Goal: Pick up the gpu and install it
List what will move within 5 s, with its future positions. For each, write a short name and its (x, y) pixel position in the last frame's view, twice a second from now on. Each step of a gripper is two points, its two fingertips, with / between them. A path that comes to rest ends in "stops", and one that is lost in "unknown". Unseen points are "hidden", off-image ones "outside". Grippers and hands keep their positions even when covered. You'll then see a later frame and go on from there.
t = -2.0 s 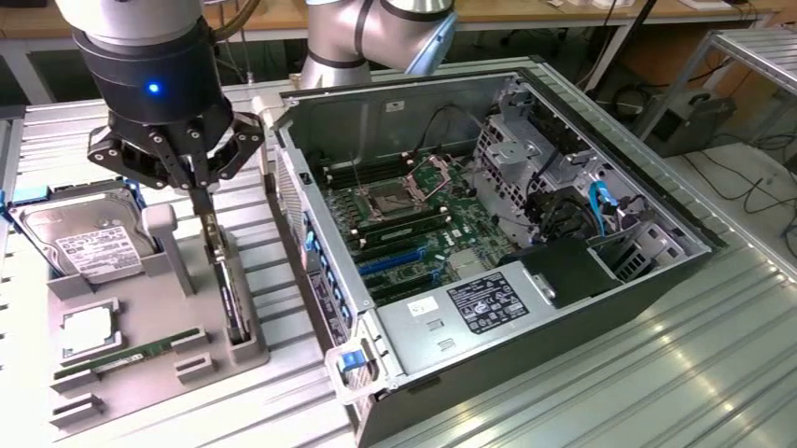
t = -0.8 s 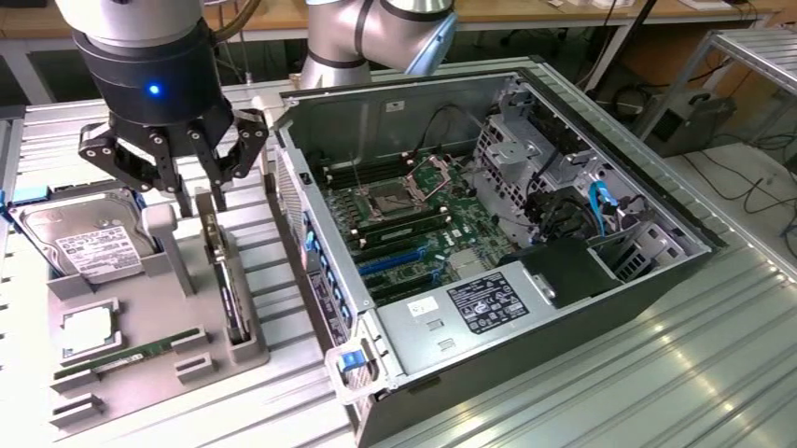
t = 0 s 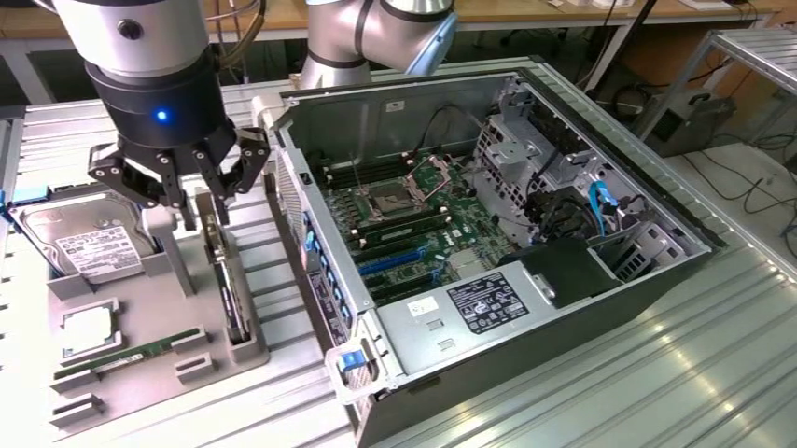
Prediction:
gripper: (225, 221)/(196, 227) (228, 233)/(200, 239) (230, 241)/(202, 247) (231, 248)/(205, 253) (233, 258)/(207, 263) (235, 266)/(209, 271) (237, 271)/(211, 277) (238, 277)/(213, 283) stops

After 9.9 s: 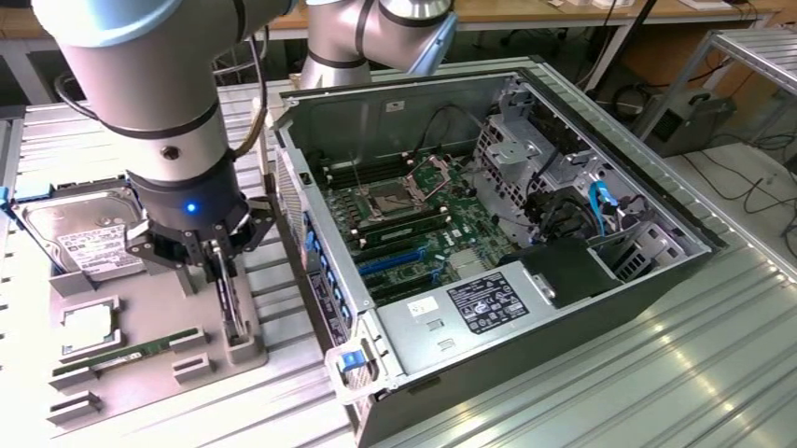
graphics card: (220, 268) (216, 256) (211, 242) (207, 227) (215, 212) (224, 198) (232, 184) (258, 175) (295, 169) (333, 167) (362, 165)
gripper: (232, 273)/(216, 277) (228, 260)/(212, 265) (224, 246)/(207, 251) (220, 231)/(202, 236) (219, 215)/(200, 219) (224, 197)/(204, 201) (237, 181)/(217, 186) (264, 167)/(243, 172) (294, 159)/(273, 163) (337, 152)/(318, 156) (369, 147)/(351, 150)

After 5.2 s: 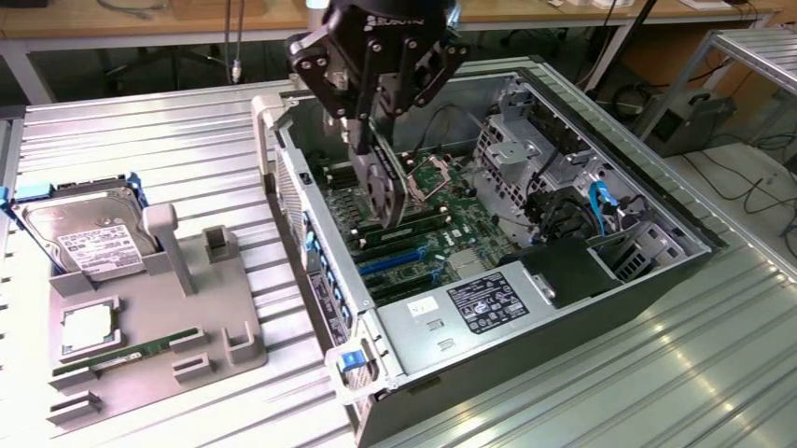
graphics card: (374, 164) (400, 163) (422, 158) (434, 153) (443, 149) (449, 148) (450, 148) (450, 148) (449, 148) stops
gripper: (380, 146)/(362, 149) (404, 148)/(388, 151) (425, 147)/(410, 150) (441, 144)/(427, 147) (457, 142)/(444, 145) stops

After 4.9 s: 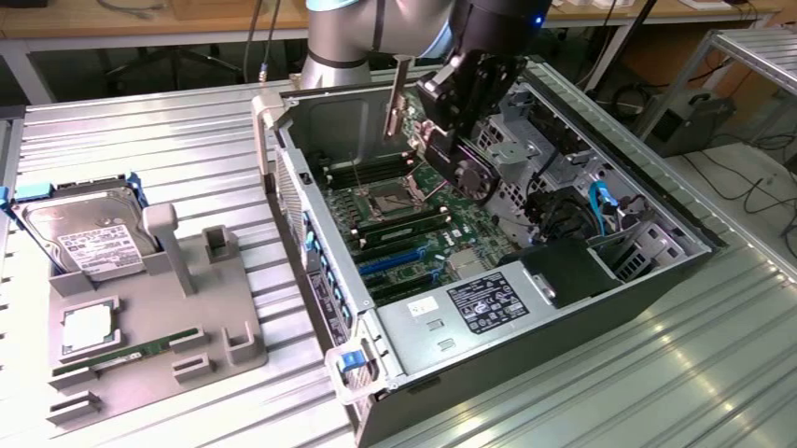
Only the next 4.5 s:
graphics card: (443, 148) (441, 148) (439, 149) (437, 150) (434, 151) (432, 152) (431, 154) (430, 157) (428, 161) (426, 165)
gripper: (457, 144)/(446, 149) (455, 144)/(446, 150) (454, 144)/(446, 151) (453, 145)/(446, 153) (451, 146)/(446, 155) (449, 148)/(446, 157) (448, 149)/(446, 158) (446, 151)/(446, 161) (445, 153)/(446, 163) (443, 156)/(446, 166)

